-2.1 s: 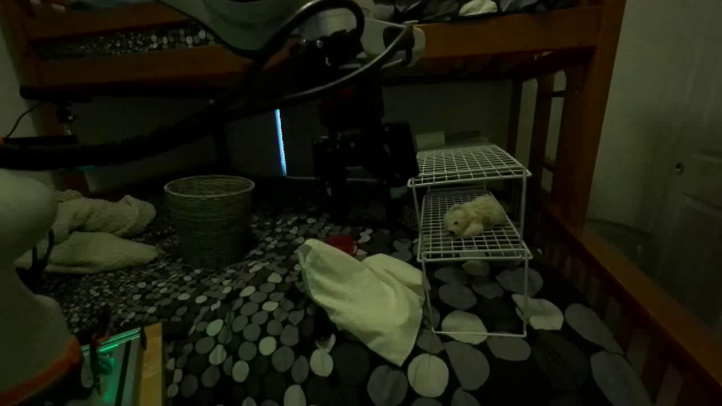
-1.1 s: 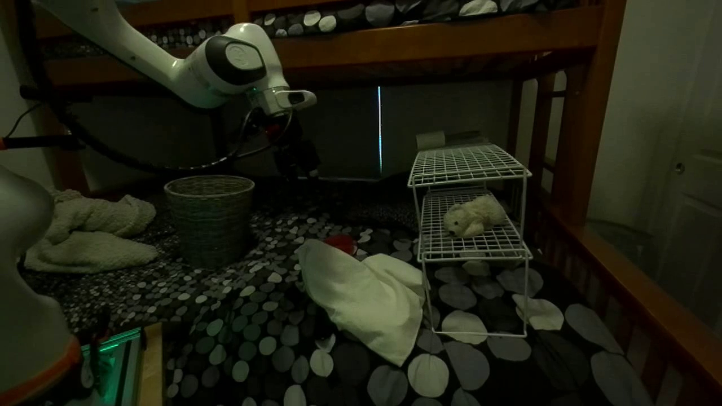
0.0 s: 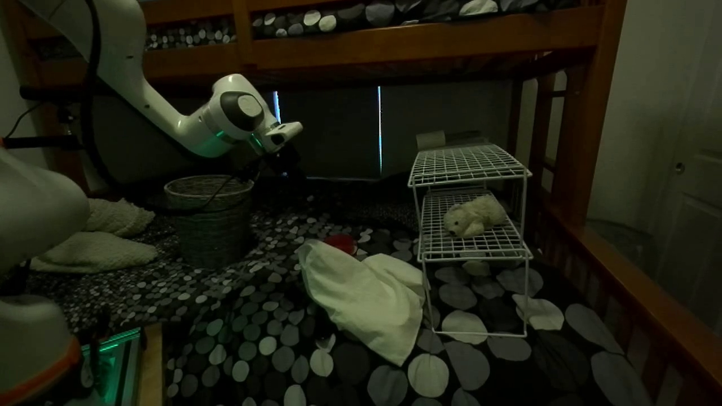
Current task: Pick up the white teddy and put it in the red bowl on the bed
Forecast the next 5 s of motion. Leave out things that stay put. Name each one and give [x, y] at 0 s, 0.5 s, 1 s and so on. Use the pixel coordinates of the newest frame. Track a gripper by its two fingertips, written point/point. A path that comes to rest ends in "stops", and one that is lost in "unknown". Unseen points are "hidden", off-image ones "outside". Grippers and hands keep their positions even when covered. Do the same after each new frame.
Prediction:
white teddy: [474, 215] [474, 215] [474, 215] [474, 215] [474, 215] [474, 215] [474, 215] [476, 215] [478, 215] [479, 214] [461, 207]
gripper: [319, 206]/[315, 199] [350, 205]/[344, 198] [353, 204]/[349, 196] [357, 221]/[359, 206] [403, 217]/[402, 203] [428, 210]/[426, 197] [432, 221]/[433, 209] [453, 232]/[453, 219] [456, 218]/[455, 208] [459, 218]/[459, 214] [447, 212]/[447, 210]

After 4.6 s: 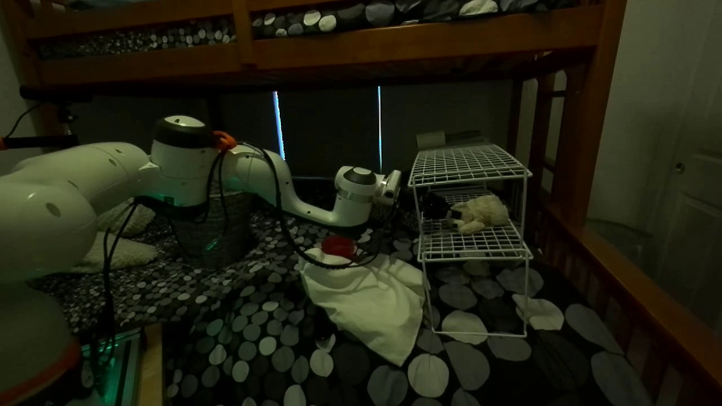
white teddy: [479, 213] [456, 206] [407, 202] [368, 203] [350, 212] [335, 220] [331, 224] [332, 231] [334, 240] stops
gripper: [459, 217]/[459, 214] [438, 208]/[438, 206] [384, 188]/[383, 186] [364, 203]/[361, 201] [346, 210]/[342, 208] [330, 216]/[327, 214] [337, 215]/[334, 212] [331, 225]/[329, 223] [334, 242]/[332, 239] [337, 232]/[335, 229] [332, 240]/[330, 237]

